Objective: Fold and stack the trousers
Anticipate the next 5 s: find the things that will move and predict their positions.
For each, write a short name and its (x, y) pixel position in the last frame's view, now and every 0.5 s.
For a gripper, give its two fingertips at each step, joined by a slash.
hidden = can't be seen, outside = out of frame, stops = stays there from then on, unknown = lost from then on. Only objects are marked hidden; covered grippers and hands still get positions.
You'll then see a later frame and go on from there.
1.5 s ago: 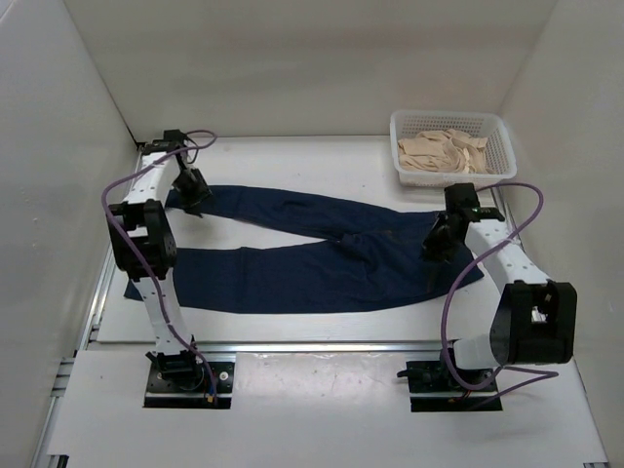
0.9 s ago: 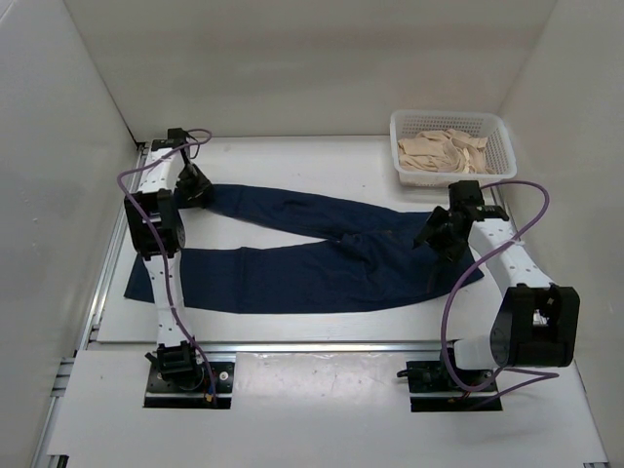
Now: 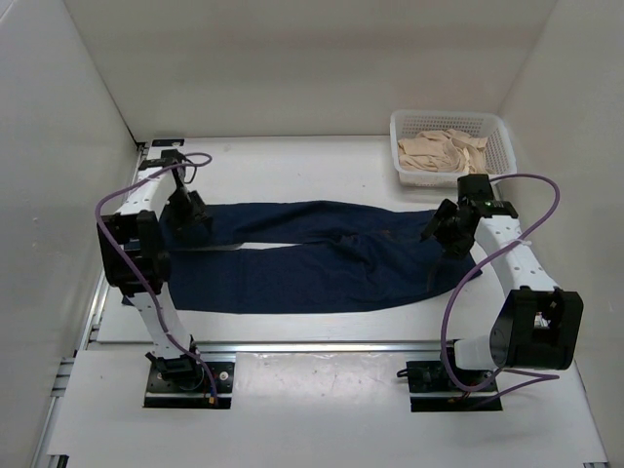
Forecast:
dark blue trousers: (308, 260) (308, 259) (308, 258) (307, 263) (307, 273) stops
robot's left gripper: (188, 243)/(208, 232) (167, 199)/(179, 191) (181, 219)/(196, 211) (183, 209)/(198, 200) (181, 208)/(196, 198) (183, 207)/(198, 197) stops
robot's right gripper: (424, 240)/(444, 254) (424, 238)/(444, 251) (416, 222)/(440, 235) (394, 240)/(394, 240) (394, 272)/(415, 283) (406, 216)/(431, 230) (414, 243)/(414, 243) (412, 219)/(434, 230) (424, 255)/(425, 256) (439, 234)/(439, 234) (432, 272)/(439, 276)

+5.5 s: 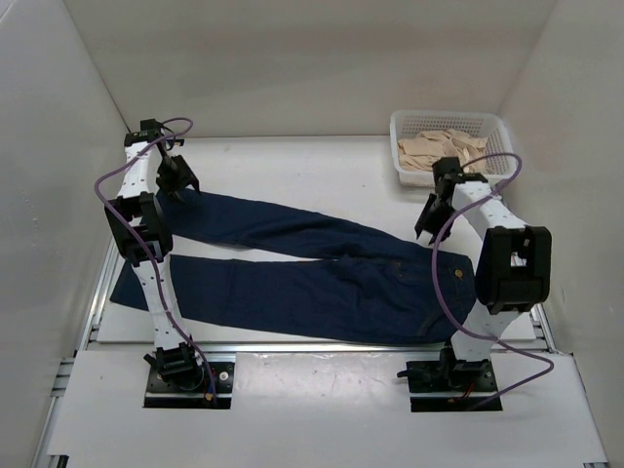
dark blue trousers: (304, 276) (304, 273) (304, 271) (304, 260) (302, 256) (301, 255) (301, 255) (301, 255) (305, 255) (308, 254) (310, 253)
robot's left gripper: (185, 204)/(199, 194) (185, 204)/(199, 194) (186, 208)/(200, 199) (185, 203)/(199, 194) (185, 204)/(200, 194) (186, 206)/(200, 197) (186, 208)/(200, 198) (186, 208)/(200, 198) (178, 209)/(201, 193) (160, 218)/(179, 204) (178, 211)/(178, 211)
robot's right gripper: (420, 237)/(430, 242) (411, 252)/(441, 267) (404, 247)/(415, 254) (421, 204)/(421, 204) (416, 287)/(429, 294) (426, 216)/(449, 231) (431, 229)/(446, 245) (436, 240)/(436, 240) (452, 235)/(452, 235) (455, 233)/(455, 233) (460, 229)/(460, 229)

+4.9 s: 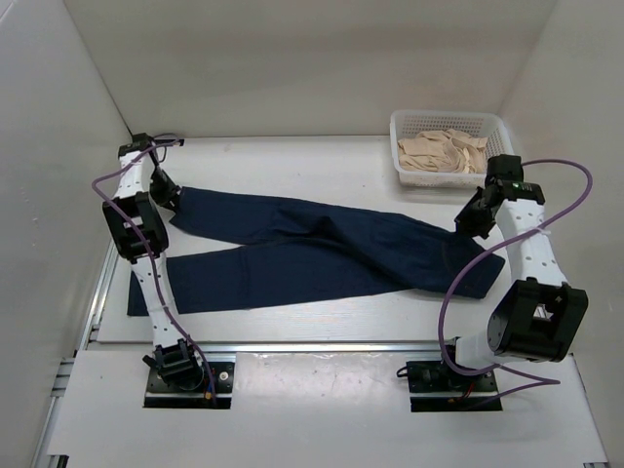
dark blue trousers: (309, 254) (314, 247) (318, 241) (318, 241) (318, 241) (319, 241) (328, 251) stops
robot's left gripper: (177, 212)/(177, 211) (168, 180)/(168, 180) (166, 193)/(178, 181) (191, 251)/(208, 237) (190, 237)/(207, 223) (188, 228)/(206, 214) (186, 224)/(205, 210) (208, 285)/(219, 276) (211, 265)/(221, 257) (191, 231)/(200, 223) (213, 264)/(223, 257)
robot's right gripper: (458, 232)/(458, 232) (473, 178)/(473, 178) (448, 200)/(476, 219) (433, 269)/(440, 277) (429, 265)/(438, 274) (432, 273)/(432, 273) (425, 300)/(440, 315) (431, 250)/(431, 250) (427, 262)/(427, 262) (418, 251)/(418, 251) (367, 277)/(367, 277)

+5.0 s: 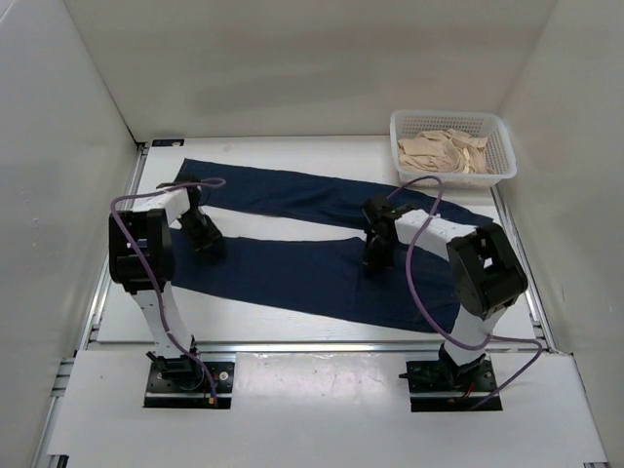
dark blue trousers: (328, 247) (324, 251) (320, 255) (315, 259) (316, 261) (317, 262) (317, 261) (315, 255) (314, 250) stops
robot's left gripper: (213, 261)/(223, 255) (203, 241)/(214, 234) (216, 199)/(235, 187) (211, 212)/(226, 201) (176, 238)/(190, 224) (157, 236)/(173, 222) (186, 270)/(204, 258) (183, 263)/(203, 251) (161, 274)/(177, 258) (134, 297)/(142, 282) (135, 285)/(137, 282)
robot's right gripper: (367, 275)/(367, 275) (368, 278)/(378, 278) (401, 210)/(409, 215) (390, 237)/(400, 243) (380, 233)/(397, 240) (400, 218)/(429, 229) (395, 295)/(421, 311) (392, 273)/(417, 288) (406, 235)/(432, 251) (406, 269)/(427, 282) (406, 259)/(428, 272)

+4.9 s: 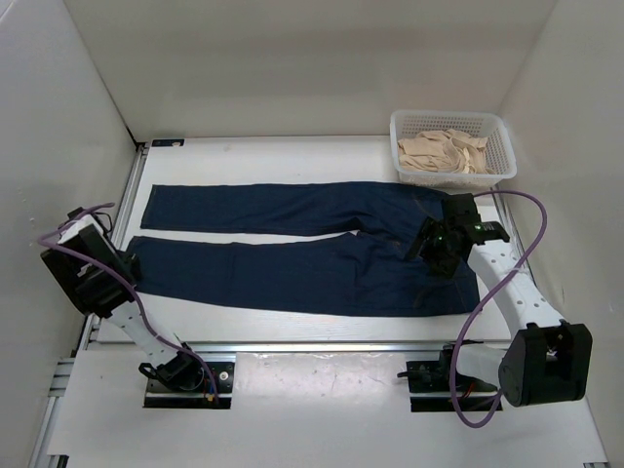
dark blue trousers: (314, 250) (320, 247) (324, 246) (324, 246) (325, 245) (325, 245) (327, 231) (333, 230) (342, 238) stops
robot's left gripper: (132, 289)/(138, 279) (146, 266)/(146, 266) (144, 233)/(144, 233) (144, 231)/(144, 231) (141, 224)/(141, 224) (141, 225)/(141, 225) (144, 218)/(144, 218) (129, 220)/(129, 220) (140, 216)/(140, 216) (160, 191)/(160, 191) (160, 177)/(172, 165)
robot's right gripper: (406, 259)/(428, 272) (407, 285)/(425, 299) (411, 309)/(421, 326) (431, 301)/(432, 303) (434, 271)/(445, 285) (421, 292)/(433, 311) (465, 253)/(465, 253) (475, 285)/(475, 285) (478, 280)/(478, 280) (467, 237)/(467, 237) (465, 216)/(468, 218)

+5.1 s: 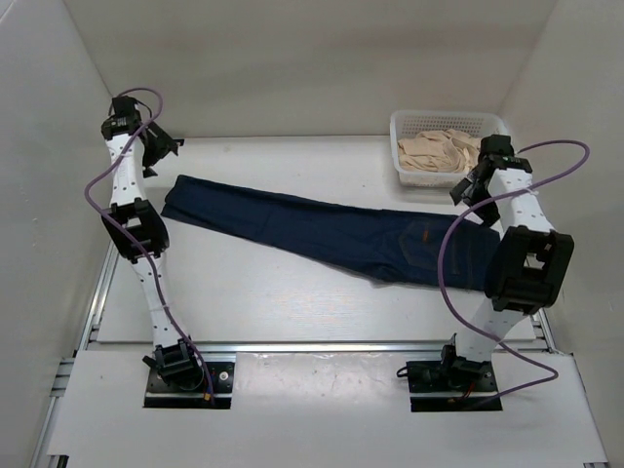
dark blue trousers: (345, 237) (345, 237) (345, 237) (343, 237) (340, 237) (340, 237) (341, 237) (347, 234) (362, 237) (369, 240) (372, 242)
robot's left gripper: (157, 173)/(175, 155) (163, 178)/(163, 178) (181, 211)/(185, 208) (178, 202)/(178, 202) (161, 204)/(181, 190) (155, 227)/(177, 210) (160, 212)/(172, 202) (163, 188)/(166, 186) (254, 158)/(258, 157) (309, 185)/(312, 185) (326, 201)/(356, 203)
robot's right gripper: (459, 205)/(481, 224) (450, 246)/(473, 265) (444, 251)/(467, 269) (441, 250)/(464, 268) (441, 250)/(464, 268) (438, 259)/(462, 281) (437, 260)/(461, 283) (441, 253)/(464, 276) (447, 244)/(471, 267) stops

